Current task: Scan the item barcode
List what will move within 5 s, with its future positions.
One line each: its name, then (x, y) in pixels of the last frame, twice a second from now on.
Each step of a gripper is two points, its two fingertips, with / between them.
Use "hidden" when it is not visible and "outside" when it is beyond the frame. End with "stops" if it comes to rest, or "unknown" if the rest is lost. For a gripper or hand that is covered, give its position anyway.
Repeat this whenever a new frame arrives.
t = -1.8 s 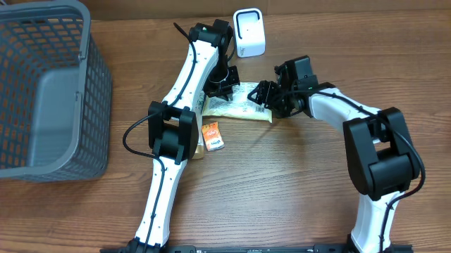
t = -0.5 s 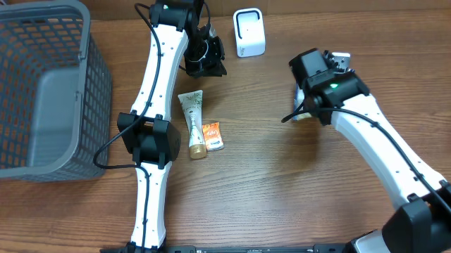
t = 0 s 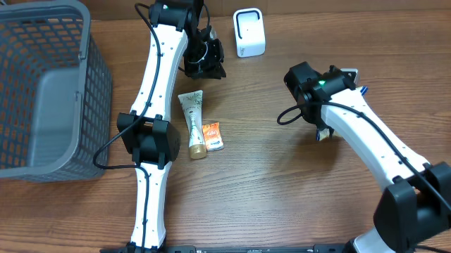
yellow wet wipes pack: (340, 112) (311, 123) (289, 131) (284, 131) (286, 134) (291, 139) (293, 140) (291, 139) (243, 112) (235, 109) (235, 109)
small orange tissue pack: (213, 136) (213, 136) (213, 136) (213, 136) (213, 136) (213, 136) (213, 136) (212, 136) (208, 137) (205, 140) (204, 141)
white tube with gold cap: (194, 124) (194, 124) (194, 124) (194, 124) (194, 124) (194, 124) (194, 124) (194, 124) (189, 124) (184, 125) (184, 125)
robot's left gripper: (222, 76)/(223, 76) (222, 77)/(223, 77) (218, 81)/(220, 80) (229, 90)/(229, 90) (261, 121)/(261, 121) (220, 118)/(220, 118) (263, 120)/(263, 120) (273, 138)/(273, 138) (220, 116)/(220, 116) (216, 115)/(216, 115) (215, 116)/(215, 116)
robot's right gripper: (350, 116)/(351, 116) (319, 130)/(330, 129) (259, 120)/(290, 118) (317, 97)/(333, 102) (301, 127)/(309, 130) (313, 133)/(321, 136) (308, 120)/(330, 127) (324, 120)/(344, 130) (286, 108)/(297, 112) (244, 92)/(250, 94) (276, 116)/(276, 116)

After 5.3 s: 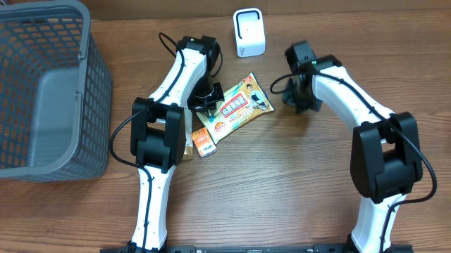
yellow wet wipes pack: (235, 108) (241, 111) (251, 117) (256, 118) (258, 118) (257, 119) (259, 120) stops
robot's left gripper: (209, 116)/(209, 116) (209, 115)/(209, 115) (210, 113)/(210, 113) (204, 93)/(212, 91) (213, 115)/(230, 110) (222, 123)/(234, 118) (229, 119)/(229, 119) (206, 86)/(224, 80) (192, 91)/(221, 79) stops
robot's right gripper: (296, 102)/(297, 102) (246, 77)/(250, 78) (270, 108)/(270, 108) (280, 94)/(312, 102) (278, 102)/(305, 111) (267, 102)/(289, 110) (262, 113)/(284, 120) (277, 118)/(306, 116) (251, 135)/(268, 110) (262, 134)/(277, 109) (262, 134)/(271, 118)

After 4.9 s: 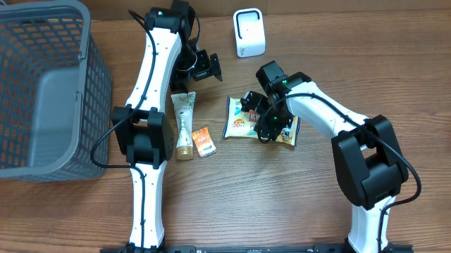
yellow wet wipes pack: (261, 122) (260, 108) (261, 110) (264, 113) (268, 117) (272, 121) (275, 123) (274, 119) (269, 101) (263, 66) (257, 31)
robot's right gripper: (262, 136)/(272, 118) (257, 115)/(260, 113) (246, 100)/(272, 88) (248, 110)/(272, 96) (259, 120)/(283, 102) (265, 137)/(282, 114) (268, 134)/(284, 109) (271, 126)/(279, 115) (265, 104)/(269, 102) (251, 31)/(254, 30) outside

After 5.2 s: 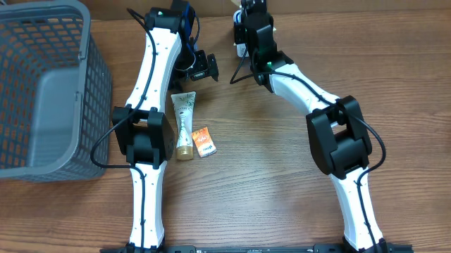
yellow wet wipes pack: (255, 18) (260, 16) (352, 54) (450, 95) (450, 115) (450, 136) stops
red and purple packet: hidden hidden hidden hidden hidden (449, 110) (445, 98) stops
robot's left gripper: (184, 91)/(215, 80) (184, 91)/(215, 80) (184, 91)/(215, 80) (184, 91)/(215, 80) (184, 91)/(215, 80) (184, 91)/(215, 80) (184, 91)/(215, 80) (184, 91)/(215, 80) (184, 91)/(215, 80) (185, 89)/(215, 79) (198, 99)/(223, 89)
robot's right gripper: (249, 12)/(251, 11) (256, 7)/(258, 7) (358, 10)/(360, 11) outside outside outside outside outside (441, 90)/(449, 129) (397, 107)/(417, 140) (366, 134)/(387, 162)

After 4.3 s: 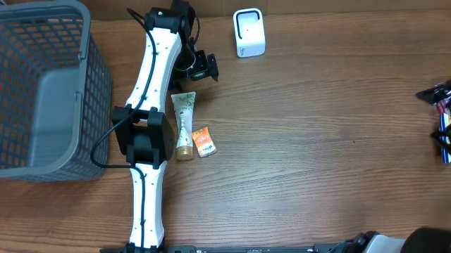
robot's left gripper: (184, 91)/(215, 80) (192, 99)/(221, 88) (196, 92)/(227, 83) (171, 106)/(213, 99) (185, 127)/(212, 120) (185, 131)/(214, 123) (185, 129)/(214, 121) (183, 129)/(216, 120) (174, 128)/(203, 115) (150, 126)/(176, 108) (144, 128)/(171, 109)
robot's right gripper: (416, 97)/(432, 133) (371, 126)/(391, 156) (372, 135)/(396, 161) (371, 134)/(393, 161) (367, 126)/(384, 153) (365, 126)/(380, 154) (365, 126)/(381, 154) (365, 126)/(381, 154) (353, 110)/(366, 132) (247, 118)/(261, 120) (214, 129)/(229, 128)

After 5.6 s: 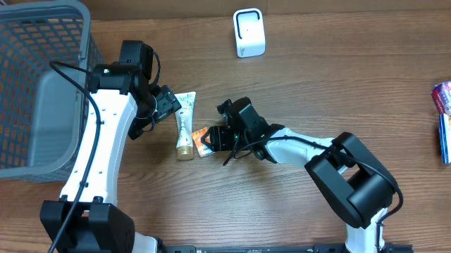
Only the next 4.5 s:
small orange tissue pack: (204, 142) (204, 142) (230, 123) (250, 108) (262, 95) (273, 84) (272, 73) (269, 47) (298, 7) hidden
robot's right gripper: (203, 140)/(217, 139) (209, 143)/(211, 143) (227, 128)/(227, 128) (253, 114)/(253, 114) (272, 91)/(272, 91) (279, 88)/(279, 88) (279, 77)/(279, 77) (275, 50)/(275, 50) (306, 6)/(306, 6) (264, 4)/(264, 4)

